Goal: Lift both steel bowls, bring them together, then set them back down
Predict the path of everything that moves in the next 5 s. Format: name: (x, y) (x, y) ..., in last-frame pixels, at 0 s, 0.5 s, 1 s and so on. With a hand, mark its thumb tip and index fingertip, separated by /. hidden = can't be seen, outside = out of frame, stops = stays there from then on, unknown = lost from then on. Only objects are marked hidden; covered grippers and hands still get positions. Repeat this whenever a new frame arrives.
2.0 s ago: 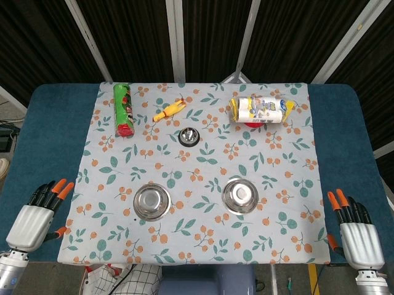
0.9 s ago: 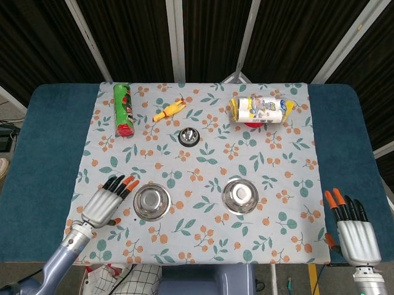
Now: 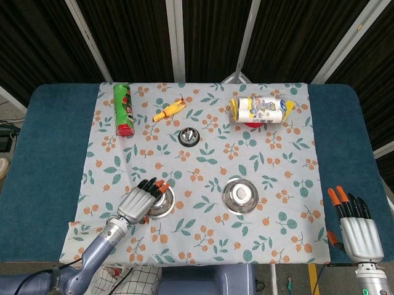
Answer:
steel bowl: (156, 200) (156, 200) (156, 200) (157, 199) (155, 195) (145, 187) (123, 180) (111, 173) (106, 171) stops
steel bowl: (240, 196) (240, 196) (240, 196) (240, 196) (240, 196) (240, 196) (240, 196) (237, 198) (234, 200) (230, 201) (230, 201)
left robot hand: (148, 219)/(169, 184) (147, 221)/(168, 185) (151, 215)/(171, 178) (154, 216)/(170, 185) (153, 212)/(167, 183) (143, 205)/(156, 173) (120, 198)/(132, 164) (110, 192)/(120, 158) (106, 191)/(116, 156) stops
right robot hand: (328, 230)/(329, 188) (328, 230)/(329, 188) (329, 230)/(331, 187) (332, 230)/(334, 188) (331, 231)/(333, 189) (316, 227)/(315, 186) (281, 215)/(275, 177) (253, 214)/(243, 179) (243, 216)/(232, 181) (238, 215)/(224, 180) (233, 216)/(217, 183)

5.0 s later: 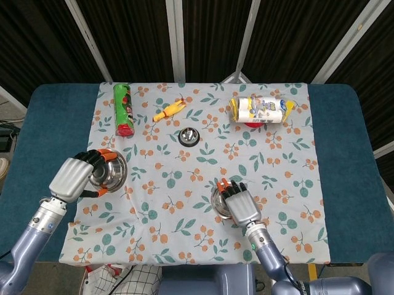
steel bowl: (108, 170) (109, 171) (110, 172) (114, 171) (124, 167) (143, 172) (155, 174) (163, 178) (167, 179) (160, 176) (166, 179)
steel bowl: (230, 201) (230, 201) (231, 201) (228, 195) (229, 181) (229, 168) (197, 182) (184, 183) (190, 180) (209, 171) (190, 178)
left robot hand: (107, 190)/(117, 155) (109, 190)/(118, 156) (109, 191)/(120, 157) (113, 190)/(123, 156) (123, 188)/(132, 153) (142, 193)/(151, 159) (152, 195)/(164, 162) (160, 198)/(173, 166) (164, 200)/(177, 169) (156, 197)/(169, 166) (163, 200)/(177, 169)
right robot hand: (233, 216)/(217, 183) (233, 217)/(218, 183) (234, 217)/(219, 183) (231, 212)/(219, 177) (226, 198)/(227, 159) (221, 180)/(229, 148) (190, 194)/(197, 164) (178, 196)/(185, 166) (182, 194)/(190, 164) (203, 182)/(211, 156) (184, 190)/(194, 165)

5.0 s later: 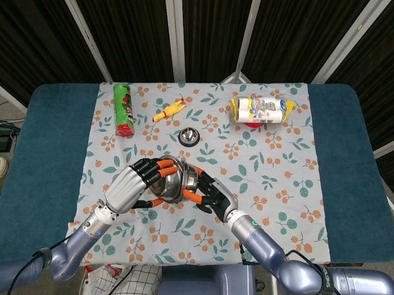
steel bowl: (167, 179) (170, 180) (169, 184) (160, 184) (152, 189) (145, 196) (138, 199) stops
steel bowl: (189, 179) (188, 176) (206, 168) (233, 163) (244, 175) (241, 189) (240, 191) (239, 199) (238, 204) stops
left robot hand: (163, 200)/(177, 169) (167, 200)/(181, 170) (164, 204)/(180, 175) (155, 204)/(172, 174) (148, 207)/(165, 179) (142, 212)/(159, 185) (136, 214)/(152, 187) (132, 213)/(151, 179) (134, 213)/(152, 175) (136, 212)/(149, 171) (132, 209)/(145, 166)
right robot hand: (183, 191)/(193, 166) (184, 185)/(192, 162) (205, 175)/(210, 152) (231, 173)/(233, 147) (242, 192)/(236, 158) (241, 207)/(231, 174) (240, 209)/(228, 177) (239, 215)/(229, 181) (236, 220)/(228, 184) (232, 219)/(227, 180) (231, 214)/(228, 172)

